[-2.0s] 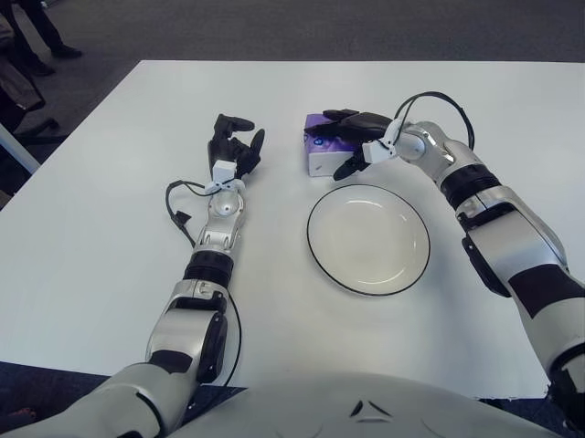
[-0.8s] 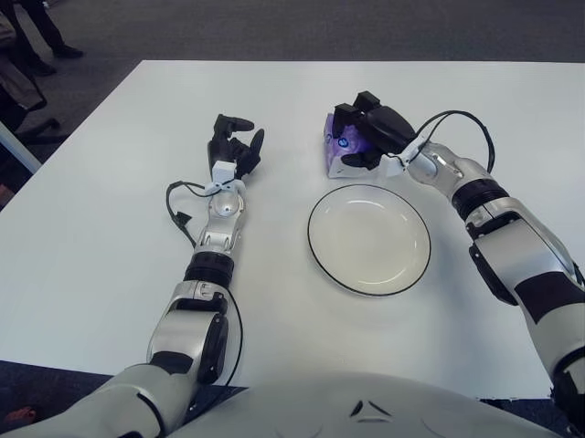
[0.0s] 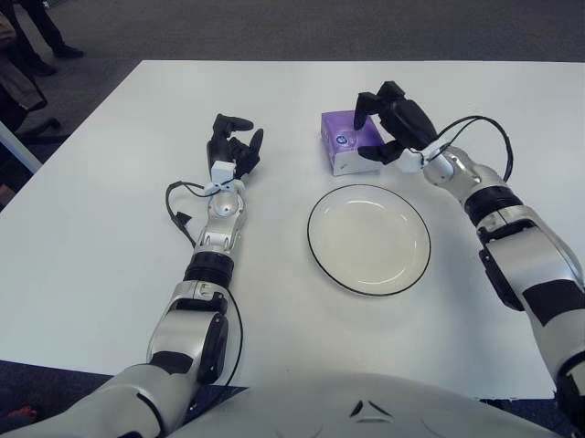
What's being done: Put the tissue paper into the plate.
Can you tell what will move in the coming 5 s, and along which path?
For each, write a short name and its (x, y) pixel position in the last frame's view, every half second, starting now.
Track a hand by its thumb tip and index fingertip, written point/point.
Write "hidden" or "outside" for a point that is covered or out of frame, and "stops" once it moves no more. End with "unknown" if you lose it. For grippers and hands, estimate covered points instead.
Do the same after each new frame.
right robot hand: (359, 151)/(356, 128) (367, 139)/(364, 112) (364, 140)/(361, 111) (356, 153)/(347, 118) (351, 162)/(335, 120) (348, 158)/(331, 115) (343, 159)/(326, 115) (339, 160)/(324, 116) (341, 163)/(326, 116) (345, 165)/(329, 117) (352, 162)/(341, 121)

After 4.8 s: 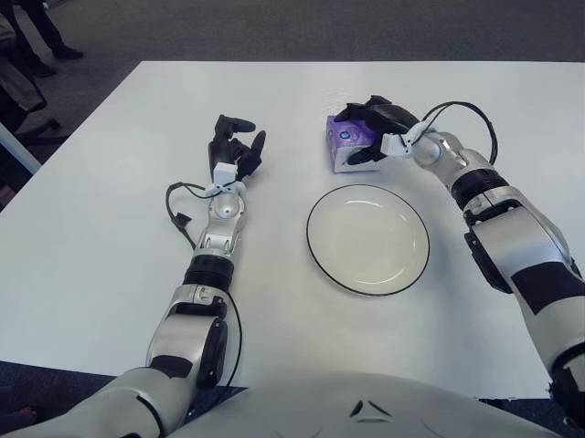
purple tissue pack: (353, 142) (360, 142) (363, 143) (368, 141) (369, 122) (367, 108) (366, 126) (368, 168) (372, 188) (369, 199) (367, 207)
right robot hand: (348, 162)/(335, 120) (356, 162)/(348, 123) (362, 162)/(352, 125) (367, 161)/(359, 124) (371, 147)/(364, 106) (378, 139)/(369, 91) (389, 159)/(373, 107) (395, 195)/(369, 150) (401, 212)/(368, 170) (404, 224)/(362, 177) (420, 229)/(356, 164)

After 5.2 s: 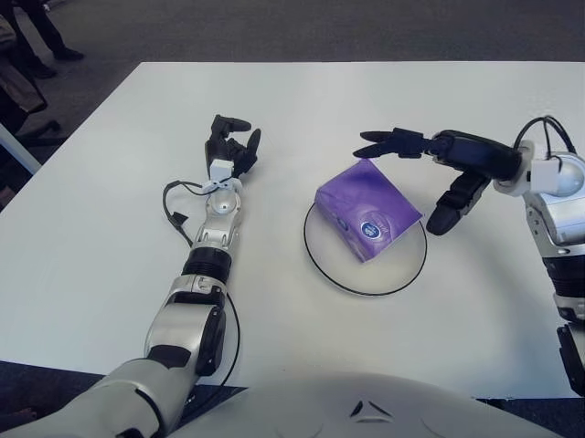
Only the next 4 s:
left robot hand: (259, 130)/(250, 127) (257, 129)/(250, 127) (256, 129)/(249, 126) (259, 128)/(253, 123) (260, 126)/(255, 120) (261, 125)/(258, 117) stops
right robot hand: (430, 230)/(354, 154) (451, 188)/(389, 99) (445, 140)/(433, 61) (436, 134)/(435, 78) (440, 145)/(438, 100) (444, 157)/(441, 123) (441, 160)/(440, 134) (435, 156)/(435, 139) (428, 153)/(431, 144)

